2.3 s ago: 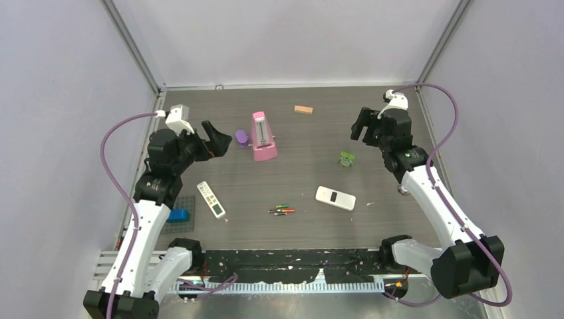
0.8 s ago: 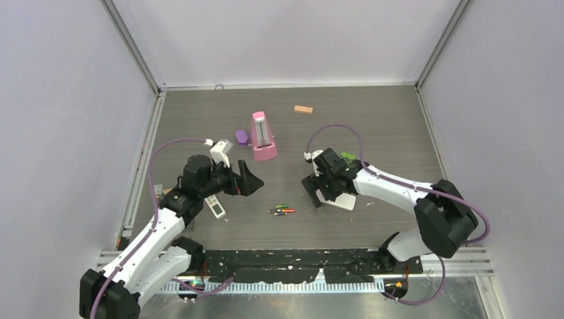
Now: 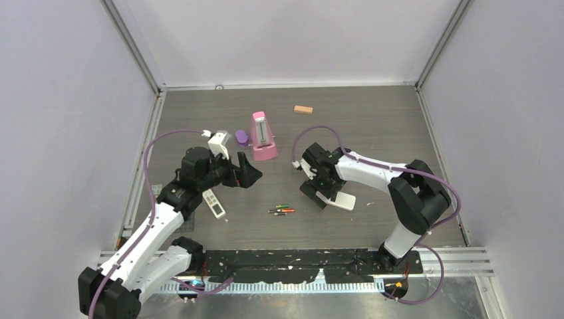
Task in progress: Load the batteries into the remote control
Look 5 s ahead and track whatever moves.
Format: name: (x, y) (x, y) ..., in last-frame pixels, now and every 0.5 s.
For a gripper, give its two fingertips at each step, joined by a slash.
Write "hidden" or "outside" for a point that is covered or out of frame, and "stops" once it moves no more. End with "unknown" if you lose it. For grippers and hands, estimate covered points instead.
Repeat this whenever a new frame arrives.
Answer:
white remote control: (336, 198) (336, 201) (321, 182) (305, 159) (294, 154) (286, 151) (274, 153) (270, 157) (267, 159) stops
white battery cover: (323, 195) hidden hidden (306, 138) (304, 144) (299, 144) (287, 148) (285, 155) stops
robot's left gripper: (242, 169)/(261, 172) (241, 169)/(261, 173) (243, 164)/(262, 168) (271, 156)/(286, 163) (282, 146)/(296, 150) (291, 146)/(294, 147) (279, 152)/(282, 152) (268, 160)/(270, 159) (271, 158)/(271, 157) stops
robot's right gripper: (323, 207)/(338, 189) (324, 202)/(334, 190) (311, 179)/(325, 172) (295, 138)/(307, 145) (298, 137)/(303, 152) (293, 137)/(295, 154) (289, 135)/(298, 155) (281, 146)/(292, 149) (280, 153)/(286, 152) (279, 157)/(284, 156) (279, 157)/(280, 156)

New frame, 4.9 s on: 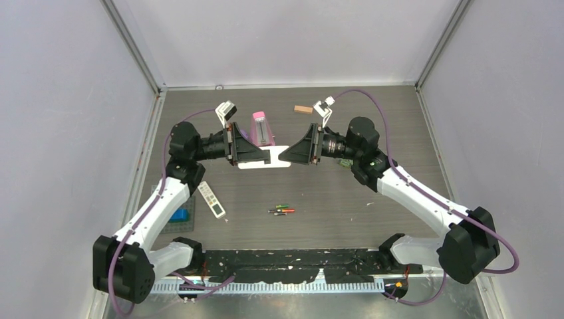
white remote control: (264, 158) (262, 157) (258, 153) (257, 152) (256, 151) (258, 152) (262, 154) (263, 156) (259, 160) (256, 165) (251, 169)
white battery cover: (282, 156) (279, 155) (277, 149) (275, 148) (274, 148) (276, 149) (279, 151) (280, 151) (279, 132) (278, 111) (276, 100)
robot's left gripper: (269, 156)/(269, 155) (266, 155)/(265, 153) (263, 150)/(262, 148) (261, 149)/(261, 148) (261, 150)/(261, 149) (262, 149)/(261, 148) (265, 151)/(265, 149) (265, 155)/(265, 153) (259, 156)/(259, 154) (258, 161)/(259, 160) (252, 168)/(254, 167)
robot's right gripper: (279, 157)/(282, 155) (278, 155)/(279, 155) (281, 151)/(282, 151) (275, 152)/(279, 153) (267, 152)/(270, 152) (270, 151)/(270, 152) (275, 151)/(275, 153) (277, 152)/(277, 154) (292, 141)/(294, 143) (293, 147)/(297, 149) (285, 149)/(297, 148)

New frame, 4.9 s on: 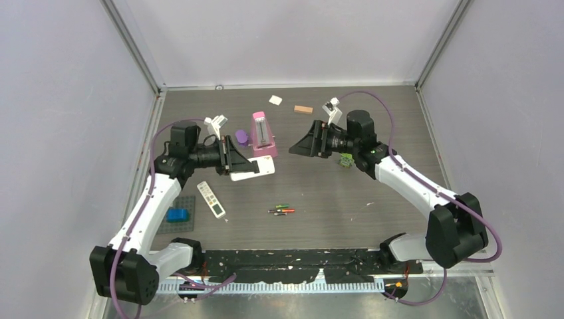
white remote control: (251, 168) (251, 171) (252, 171) (252, 164) (248, 152) (241, 140) (233, 138) (233, 142) (239, 163) (236, 167) (231, 166)
robot's left gripper: (254, 168)/(256, 167) (253, 172)/(255, 171) (255, 172)/(256, 173) (256, 166)/(256, 167) (254, 151)/(254, 151) (247, 133)/(247, 132) (245, 131)/(245, 130) (241, 137)/(244, 136) (246, 163)/(250, 163) (245, 170)/(248, 171) (238, 166)/(241, 166)
robot's right gripper: (290, 151)/(300, 151) (270, 155)/(281, 148) (265, 172)/(268, 164) (264, 166)/(264, 165) (261, 150)/(261, 150) (250, 145)/(251, 145) (245, 142)/(246, 143) (272, 134)/(278, 137) (283, 189)/(295, 180) (283, 209)/(288, 201) (284, 208)/(287, 201)

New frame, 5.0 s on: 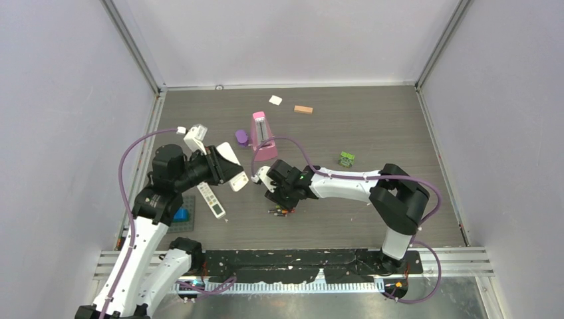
white remote control: (232, 167) (228, 165) (226, 159) (229, 145) (236, 139) (238, 139) (238, 139) (238, 140) (238, 142) (239, 146) (240, 147)
green battery: (282, 206) hidden hidden (266, 160) (257, 158) (254, 152) (253, 152) (253, 153) (253, 156) (253, 159) (253, 160)
robot's left gripper: (239, 166)/(242, 166) (236, 165)/(239, 164) (234, 160)/(237, 159) (235, 136)/(237, 136) (245, 135)/(248, 135) (246, 136)/(248, 135) (246, 136)/(248, 135) (246, 137)/(248, 136) (246, 139)/(249, 138) (248, 144)/(250, 143) (247, 145)/(250, 144)
robot's right gripper: (283, 208)/(287, 200) (284, 204)/(285, 202) (283, 194)/(285, 192) (265, 160)/(268, 160) (257, 164)/(259, 165) (253, 155)/(255, 157) (250, 157)/(252, 159) (250, 159)/(251, 161) stops

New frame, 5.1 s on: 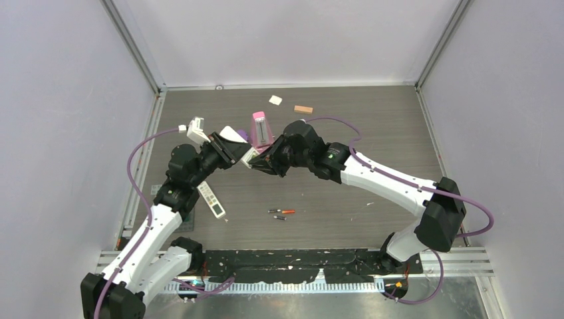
white remote control: (240, 147) (240, 147) (240, 148) (239, 145) (240, 146) (243, 149) (251, 154) (255, 159) stops
green battery: (253, 160) (253, 160) (253, 161) (253, 159) (254, 160) (256, 162) (260, 170) (263, 176) hidden hidden hidden
robot's left gripper: (247, 145)/(250, 144) (247, 145)/(249, 144) (247, 147)/(249, 145) (247, 144)/(250, 143) (248, 144)/(250, 142) (250, 148)/(252, 146) (259, 154)/(261, 152) (265, 161)/(266, 159) stops
robot's right gripper: (251, 162)/(253, 165) (252, 163)/(253, 166) (251, 162)/(254, 167) (249, 158)/(260, 173) (249, 159)/(265, 177) (250, 148)/(264, 166) (263, 157)/(279, 159) (260, 176)/(274, 170) (256, 182)/(269, 176) stops

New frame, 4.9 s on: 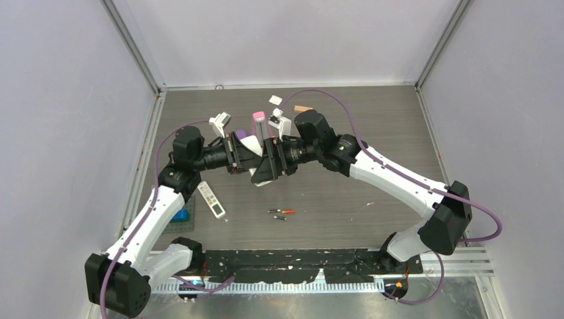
white remote control: (256, 160) (256, 160) (256, 159) (255, 157) (255, 157) (255, 156) (255, 156) (253, 154) (250, 150) stops
robot's left gripper: (266, 163)/(267, 161) (266, 162)/(267, 161) (265, 162)/(266, 160) (266, 159)/(267, 157) (266, 158)/(267, 156) (266, 158)/(267, 156) (266, 157)/(267, 156) (266, 157)/(266, 155) (262, 148)/(261, 146) (259, 147)/(258, 144) (257, 150)/(256, 148)
robot's right gripper: (252, 181)/(265, 176) (252, 183)/(266, 177) (255, 181)/(263, 177) (254, 179)/(262, 176) (256, 178)/(267, 175) (258, 174)/(264, 174) (260, 174)/(263, 174) (257, 172)/(265, 172) (255, 163)/(258, 165) (256, 160)/(257, 161) (260, 160)/(261, 162)

